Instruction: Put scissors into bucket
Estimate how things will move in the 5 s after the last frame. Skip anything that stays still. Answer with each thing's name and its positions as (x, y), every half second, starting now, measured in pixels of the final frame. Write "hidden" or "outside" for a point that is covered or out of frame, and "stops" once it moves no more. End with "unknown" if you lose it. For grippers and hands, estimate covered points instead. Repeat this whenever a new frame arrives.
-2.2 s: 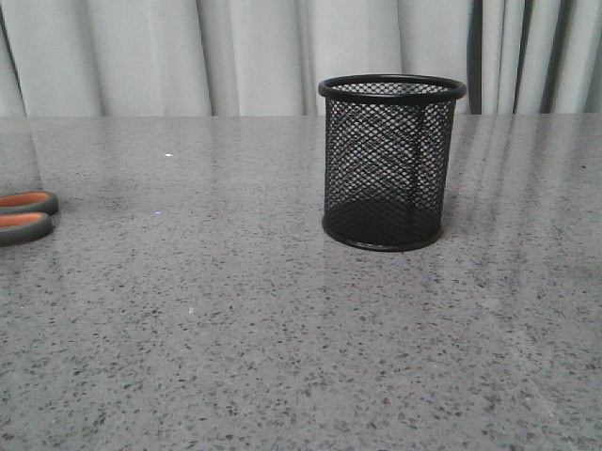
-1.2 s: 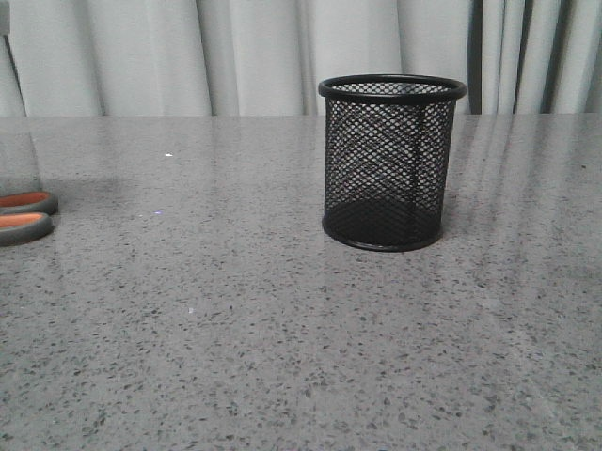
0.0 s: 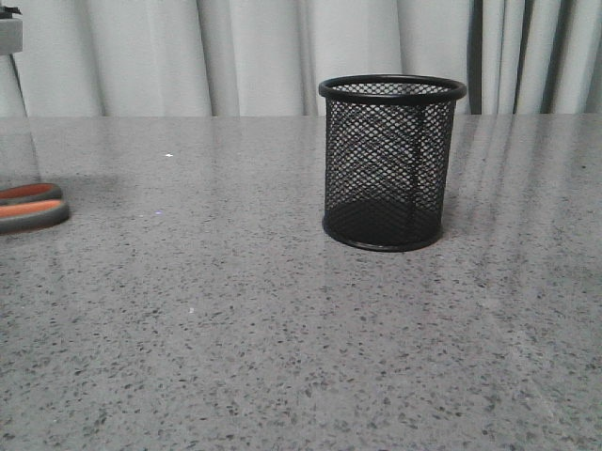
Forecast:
grey and orange scissors: (30, 208) hidden hidden hidden hidden hidden hidden (457, 26) (448, 45) (440, 71) (444, 79)

